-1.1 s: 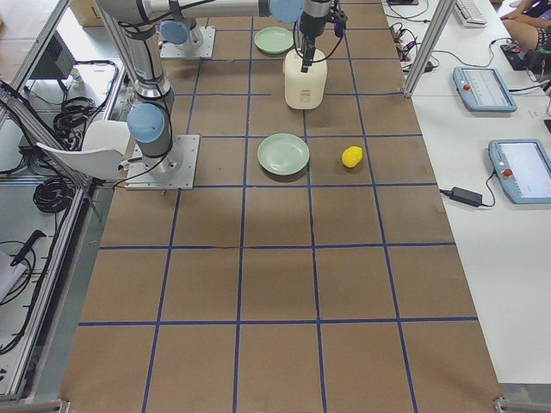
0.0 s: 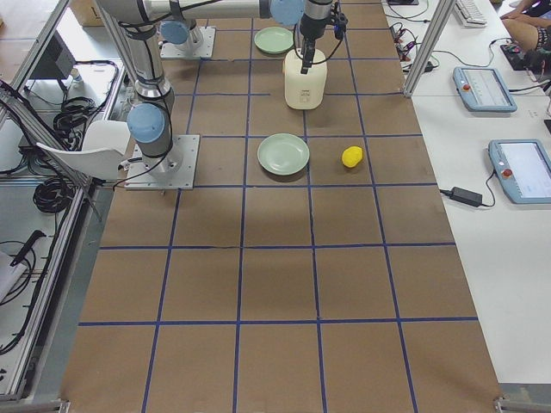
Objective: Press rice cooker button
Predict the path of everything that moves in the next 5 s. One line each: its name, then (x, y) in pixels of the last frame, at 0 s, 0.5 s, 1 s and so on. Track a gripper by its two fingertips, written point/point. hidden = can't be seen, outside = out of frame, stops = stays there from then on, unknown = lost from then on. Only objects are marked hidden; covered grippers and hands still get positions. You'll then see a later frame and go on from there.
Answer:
black robot gripper: (303, 74)/(306, 72) (310, 65)/(312, 63) (314, 55)/(316, 53) (313, 53)/(315, 51) (312, 58)/(314, 57) (310, 64)/(312, 62) (308, 67)/(310, 65) (307, 69)/(308, 68) (307, 71)/(308, 69) (310, 61)/(311, 59) (321, 53)/(323, 51)

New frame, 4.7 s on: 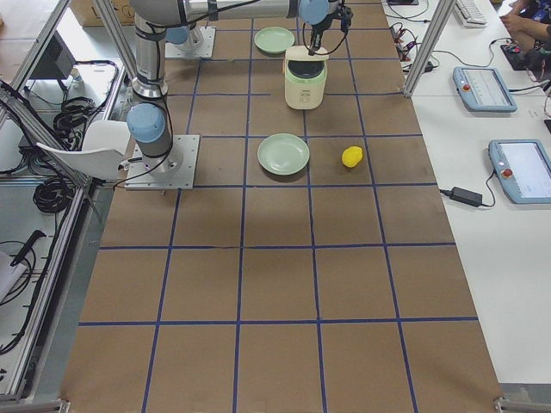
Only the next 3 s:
cream rice cooker: (306, 77) (306, 67) stops
black robot gripper: (311, 56)/(313, 54) (327, 50)/(329, 49) (318, 65)/(320, 64) (316, 72)/(318, 71) stops

